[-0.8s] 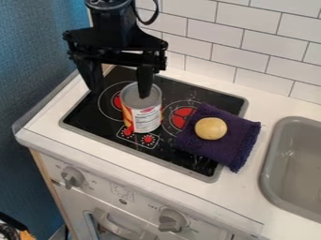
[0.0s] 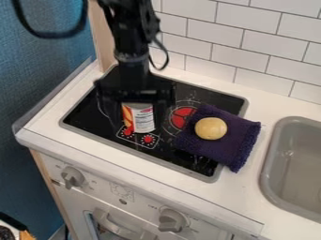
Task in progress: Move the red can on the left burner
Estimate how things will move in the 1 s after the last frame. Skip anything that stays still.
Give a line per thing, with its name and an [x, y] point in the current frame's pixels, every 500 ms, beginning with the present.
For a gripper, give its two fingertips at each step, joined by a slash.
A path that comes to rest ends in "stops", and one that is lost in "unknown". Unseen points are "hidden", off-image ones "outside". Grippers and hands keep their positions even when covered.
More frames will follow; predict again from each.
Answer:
red and white can: [137, 108] [140, 106] [132, 89]
robot gripper: [116, 128]/[158, 128] [121, 126]/[161, 124] [117, 102]/[153, 100]

